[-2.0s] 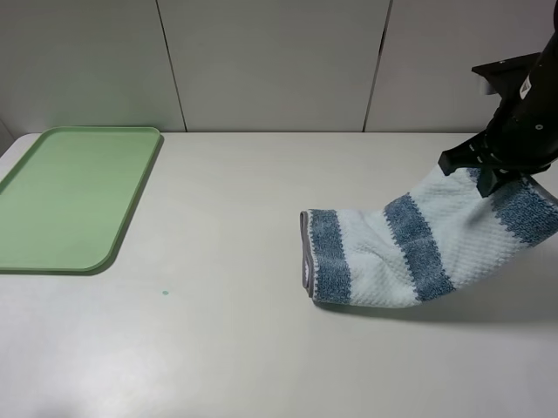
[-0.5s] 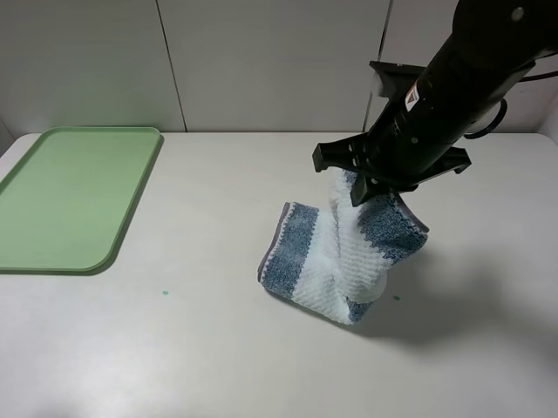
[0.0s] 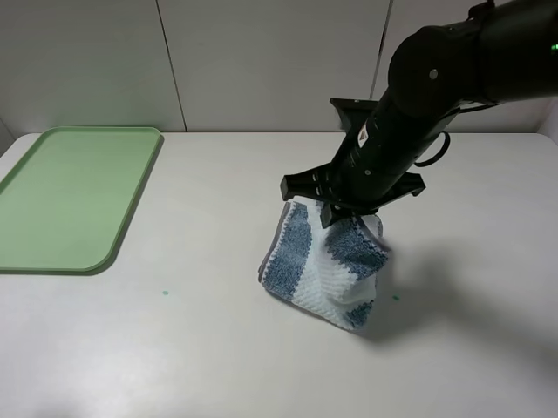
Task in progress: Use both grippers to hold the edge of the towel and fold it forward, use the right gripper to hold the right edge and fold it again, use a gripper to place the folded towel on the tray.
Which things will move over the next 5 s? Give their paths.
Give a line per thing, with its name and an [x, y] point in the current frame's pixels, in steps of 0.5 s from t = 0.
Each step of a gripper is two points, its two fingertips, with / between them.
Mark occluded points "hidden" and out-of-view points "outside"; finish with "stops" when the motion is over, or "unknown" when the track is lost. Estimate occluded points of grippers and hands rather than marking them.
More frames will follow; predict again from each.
blue and white striped towel: [323, 262] [311, 257] [312, 260] [306, 258] [302, 257] stops
right black gripper: [324, 226]/[331, 224] [311, 214]/[319, 212] [289, 209]/[329, 210] [254, 199]/[321, 201] [232, 205]/[302, 196] [241, 220]/[287, 194] [286, 227]/[313, 193] [369, 253]/[388, 213] [449, 271]/[478, 242] [504, 273]/[536, 258] outside

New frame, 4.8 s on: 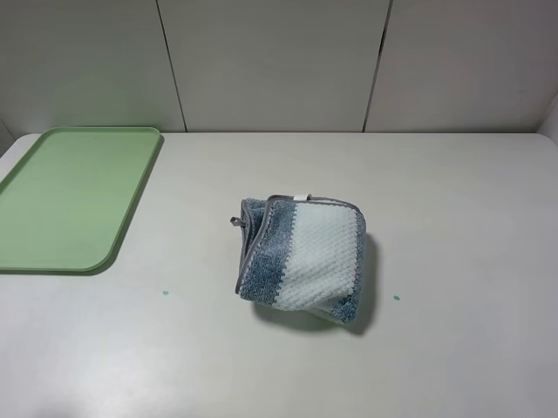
left black gripper: outside outside outside outside outside outside outside [191, 238]/[122, 254] [226, 229]/[160, 245] [258, 218]/[195, 233] [282, 237]/[223, 245]

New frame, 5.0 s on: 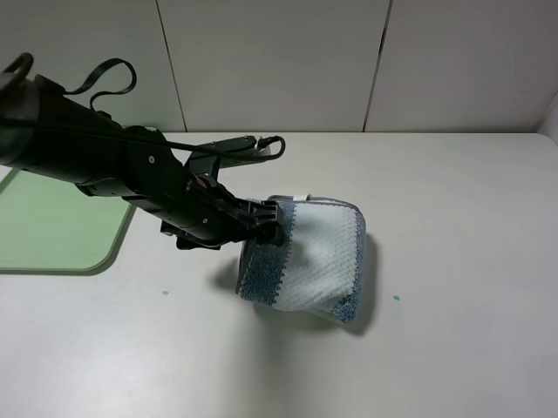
blue and white striped towel: [302, 257] [304, 257] [312, 258] [314, 257] [309, 259] [304, 265] [260, 237] [203, 213] [157, 203] [111, 193] [79, 199]
left black gripper: [282, 237]/[223, 245] [293, 239]/[241, 245] [304, 249]/[264, 254] [302, 250]/[279, 255] [291, 253]/[284, 257] [286, 256]/[279, 260] [246, 220]/[239, 224] [194, 195]/[187, 199] [149, 185]/[142, 189] [104, 175]/[97, 180] [68, 181]/[61, 185]

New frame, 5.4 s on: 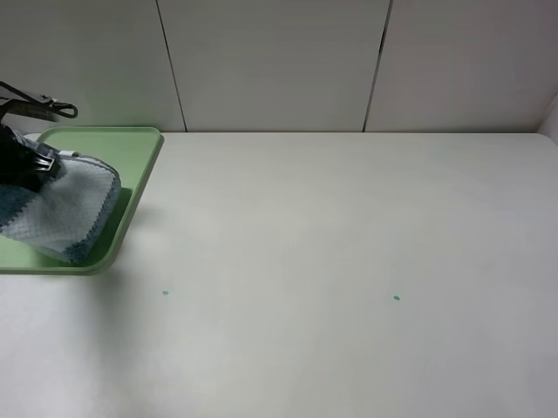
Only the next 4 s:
left black gripper: [39, 185]/[32, 190] [44, 196]/[16, 201] [38, 195]/[5, 200] [17, 174]/[1, 181] outside outside outside outside outside

